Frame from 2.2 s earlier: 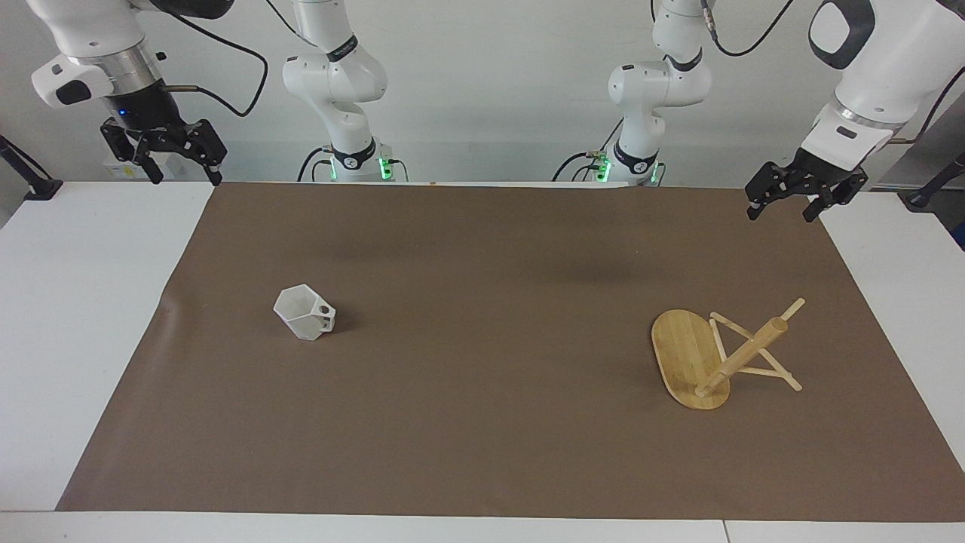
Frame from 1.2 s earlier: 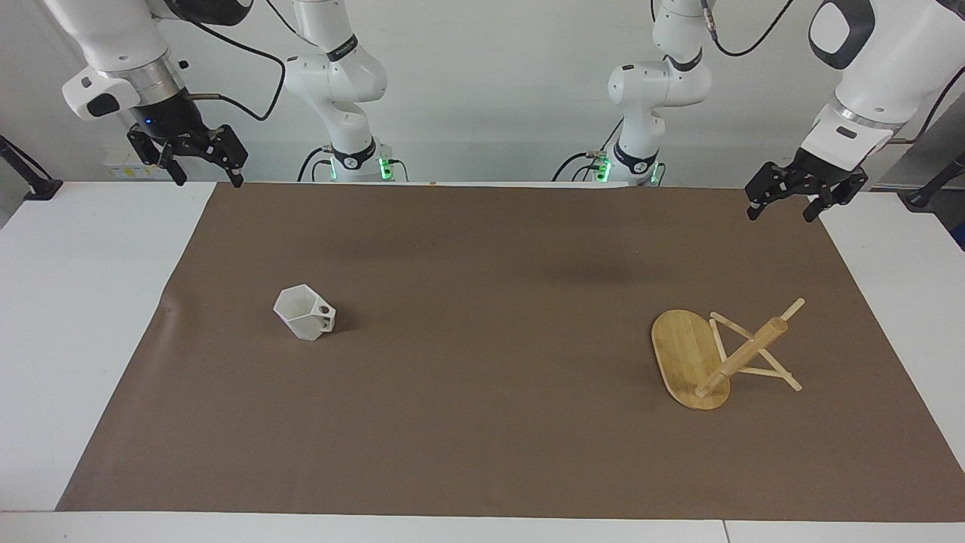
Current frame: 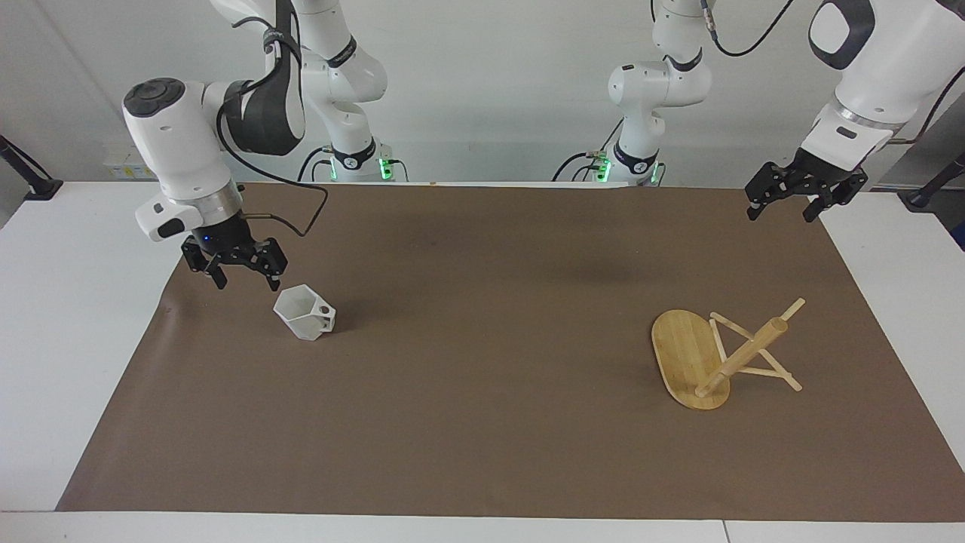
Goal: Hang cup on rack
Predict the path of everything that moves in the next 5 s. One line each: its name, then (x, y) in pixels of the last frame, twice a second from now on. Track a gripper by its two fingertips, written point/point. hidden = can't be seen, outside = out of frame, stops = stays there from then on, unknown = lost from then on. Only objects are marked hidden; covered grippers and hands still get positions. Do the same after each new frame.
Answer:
white hexagonal cup: (305, 312) (305, 312) (305, 312) (305, 312) (305, 312) (305, 313) (303, 312) (306, 299) (331, 267) (402, 225) (483, 198)
robot's left gripper: (754, 214)/(806, 215) (754, 214)/(806, 215) (754, 214)/(806, 215) (754, 214)/(806, 215) (754, 214)/(806, 215) (754, 214)/(806, 215) (754, 214)/(806, 215) (752, 210)/(805, 211) (683, 215)/(736, 223) (630, 220)/(677, 245) (623, 219)/(657, 256)
robot's right gripper: (224, 285)/(274, 286) (240, 307)/(286, 309) (250, 306)/(295, 306) (258, 309)/(299, 309) (268, 312)/(293, 312) (278, 314)/(281, 314) (277, 315)/(280, 315) (271, 300)/(274, 299) (293, 262)/(296, 261) (367, 232)/(369, 231) (453, 207)/(456, 206)

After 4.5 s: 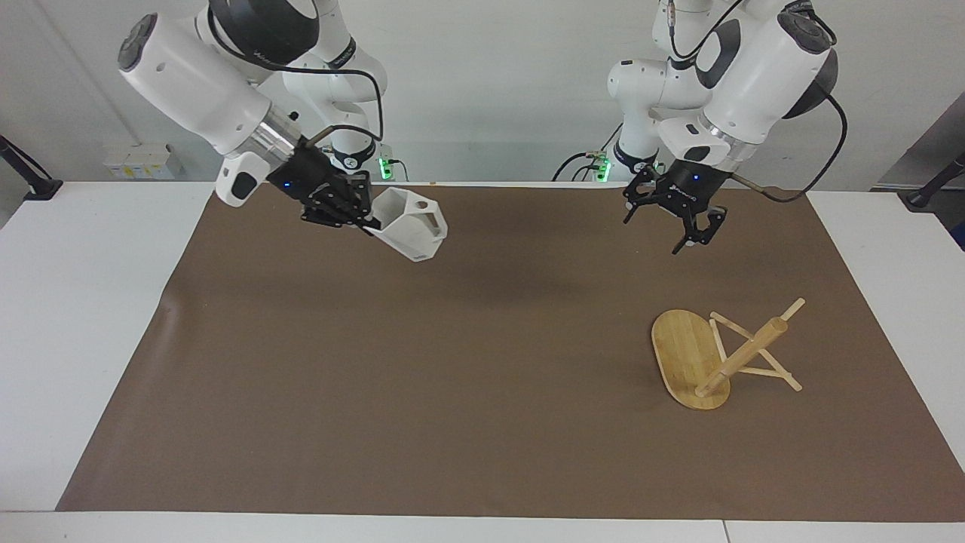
white hexagonal cup: (407, 223) (487, 196) (519, 190) (565, 201) (573, 199) stops
robot's left gripper: (629, 221)/(676, 246) (623, 219)/(655, 256) (604, 209)/(628, 250) (576, 188)/(593, 229) (572, 187)/(588, 229) (577, 199)/(593, 242) (575, 198)/(589, 241) (571, 194)/(585, 238) (571, 191)/(585, 236) (583, 187)/(597, 232) (581, 186)/(595, 231)
robot's right gripper: (373, 231)/(375, 230) (456, 206)/(459, 205) (505, 207)/(507, 206) (536, 210)/(538, 209) stops

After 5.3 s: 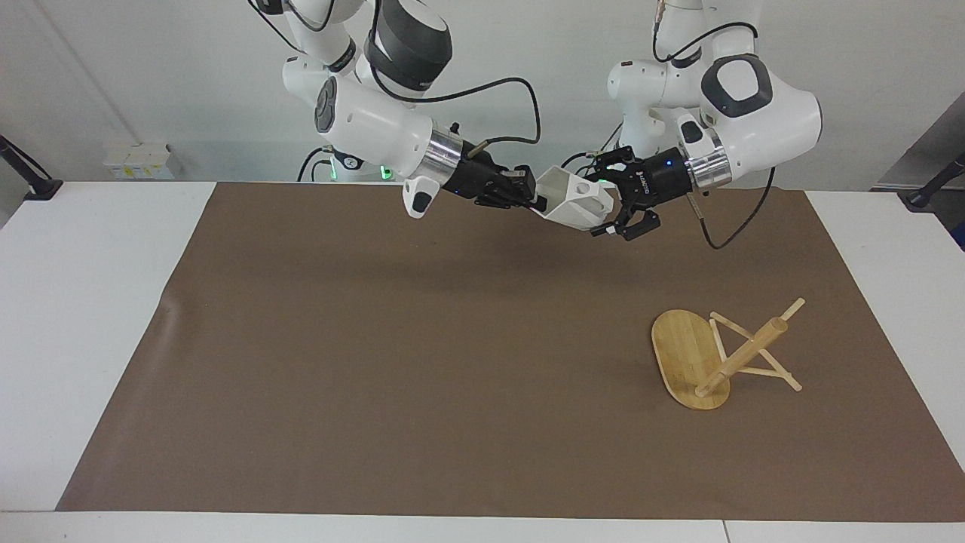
white hexagonal cup: (574, 199) (574, 198) (572, 197) (569, 196) (570, 203) (581, 226) (597, 249) (622, 278) (640, 297) (649, 307) (668, 312)
robot's left gripper: (578, 187)/(592, 231) (575, 195)/(587, 229) (575, 195)/(586, 230) (570, 193)/(581, 228) (572, 197)/(584, 231) (587, 224)/(605, 255) (612, 255)/(639, 281) (626, 265)/(657, 288) (641, 278)/(675, 298) (641, 286)/(678, 304) (657, 293)/(697, 309)
robot's right gripper: (542, 207)/(545, 206) (542, 206)/(544, 205) (541, 206)/(544, 206) (526, 210)/(554, 200) (516, 213)/(552, 200) (459, 247)/(498, 231) (372, 268)/(420, 258) (247, 270)/(298, 264) (197, 252)/(249, 251) (198, 234)/(250, 232) (190, 213)/(243, 211)

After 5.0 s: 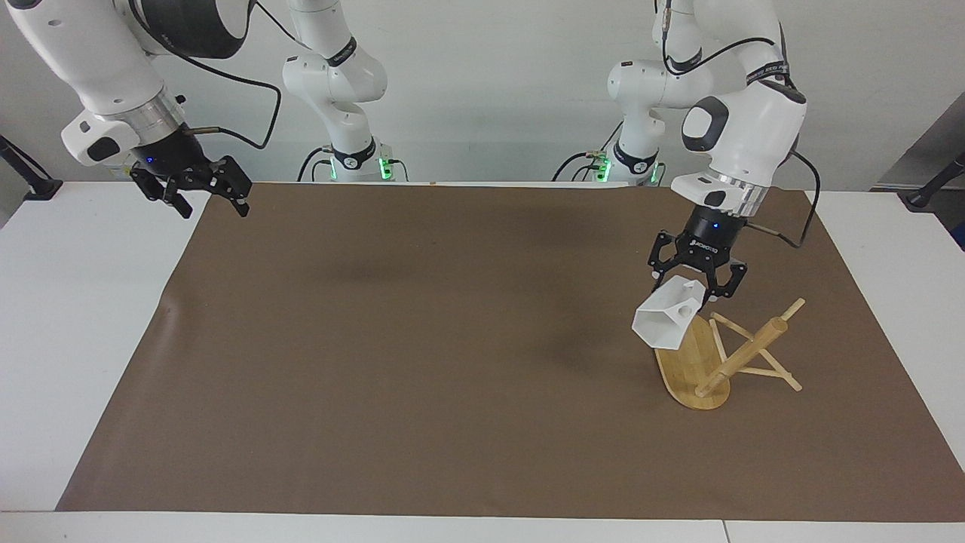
white hexagonal cup: (668, 312) (679, 317) (686, 318) (696, 320) (710, 323) (717, 326) (718, 326) (716, 339) (719, 349) stops
robot's left gripper: (657, 292)/(696, 309) (664, 298)/(704, 312) (664, 299)/(703, 309) (669, 301)/(705, 308) (678, 306)/(712, 310) (679, 310)/(710, 311) (679, 312)/(709, 312) (669, 310)/(706, 309) (669, 293)/(711, 294) (673, 254)/(721, 258) (690, 220)/(743, 225)

